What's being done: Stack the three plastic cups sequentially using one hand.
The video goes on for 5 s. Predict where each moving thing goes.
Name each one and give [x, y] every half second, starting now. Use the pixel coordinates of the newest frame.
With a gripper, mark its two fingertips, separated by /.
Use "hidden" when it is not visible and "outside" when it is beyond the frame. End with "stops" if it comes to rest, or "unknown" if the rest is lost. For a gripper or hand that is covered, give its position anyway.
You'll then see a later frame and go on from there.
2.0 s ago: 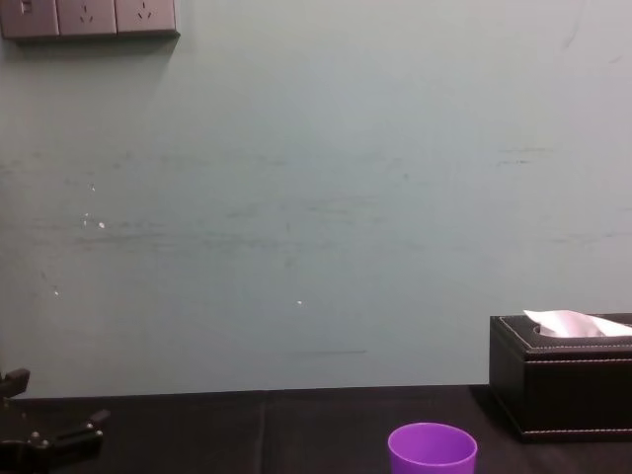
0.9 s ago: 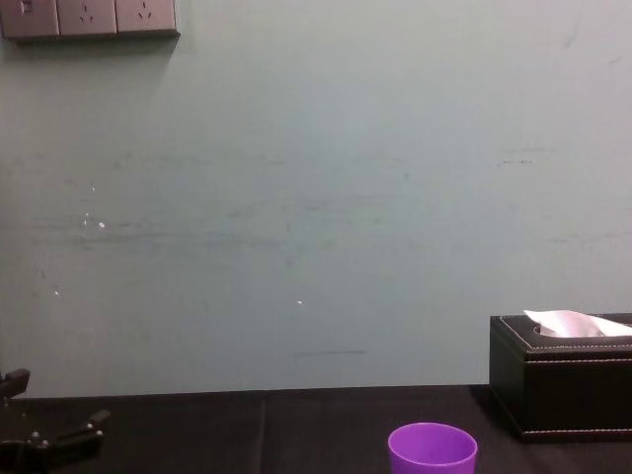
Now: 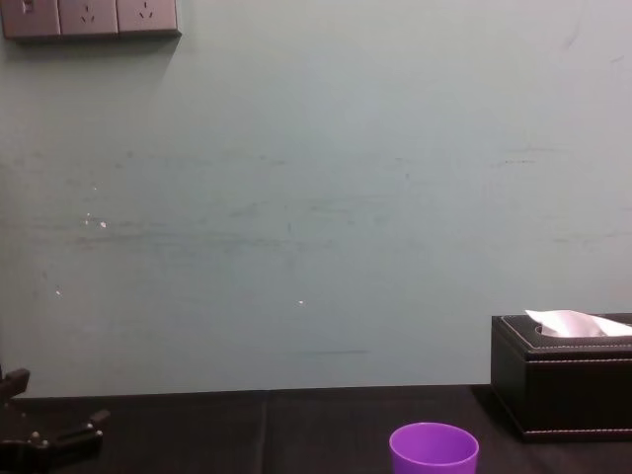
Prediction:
lime green plastic cup: hidden hidden hidden hidden [536, 371] [483, 369] [449, 378] [440, 384] [434, 391] [432, 403] [432, 429]
right gripper: outside outside outside outside [501, 363]/[559, 326] [447, 363]/[502, 328] [414, 374]/[468, 338] [405, 379]/[459, 344] [399, 386]/[453, 351] [398, 398]/[451, 363] [395, 408]/[453, 368]

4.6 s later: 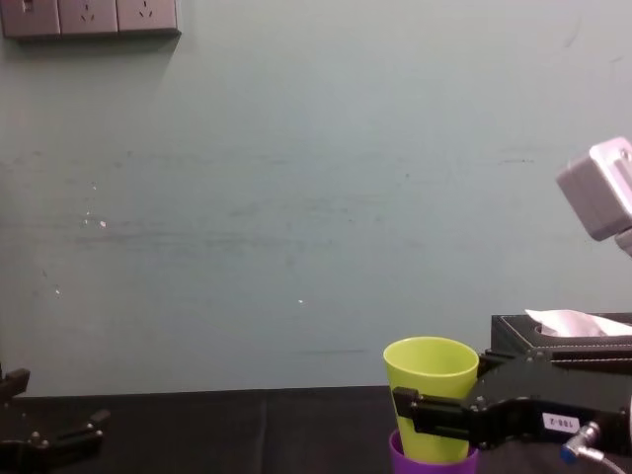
lime green plastic cup: [432, 405] [432, 435] [433, 466] stops
right gripper: [398, 401]/[450, 365] [394, 409]/[454, 368] [390, 418]/[457, 371] [407, 399]/[473, 353] [432, 399]/[494, 353] [494, 472]/[541, 426] outside outside outside outside outside

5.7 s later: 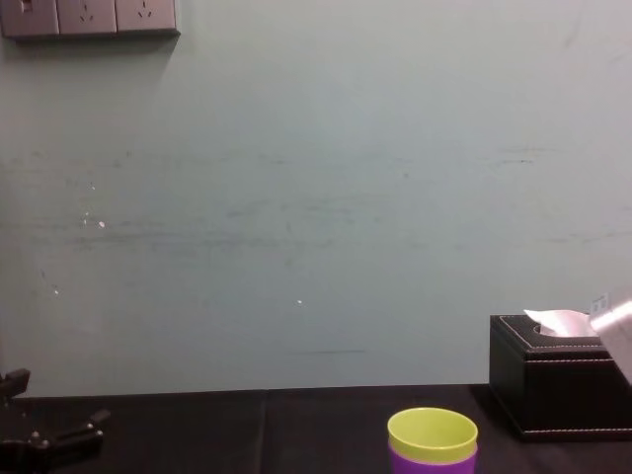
blue plastic cup: hidden hidden hidden hidden [438, 452] [461, 366] [449, 361] [438, 358] [433, 371] [431, 391] [429, 416]
right gripper: outside outside outside outside [407, 465]/[461, 407] [428, 364]/[479, 324] [417, 357]/[467, 321] [406, 353]/[457, 321] [401, 365]/[451, 332] [399, 388]/[448, 354] [396, 406]/[447, 371]

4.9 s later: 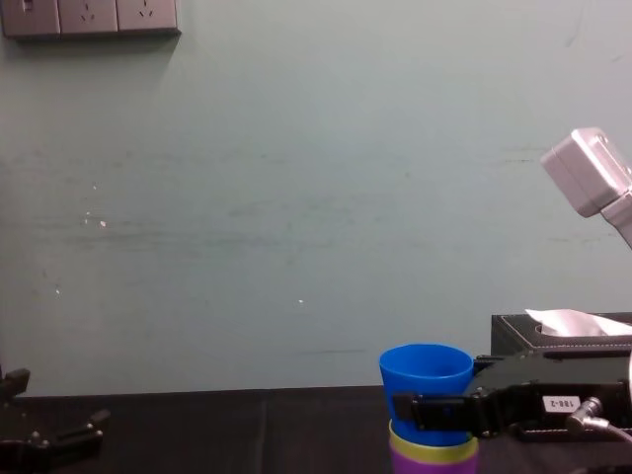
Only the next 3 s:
blue plastic cup: [429, 408] [432, 446] [433, 453] stops
right gripper: [397, 406]/[446, 371] [392, 408]/[448, 369] [393, 403]/[453, 364] [431, 373]/[493, 336] [504, 348]/[560, 313] [551, 374]/[593, 338] [599, 400]/[625, 362]

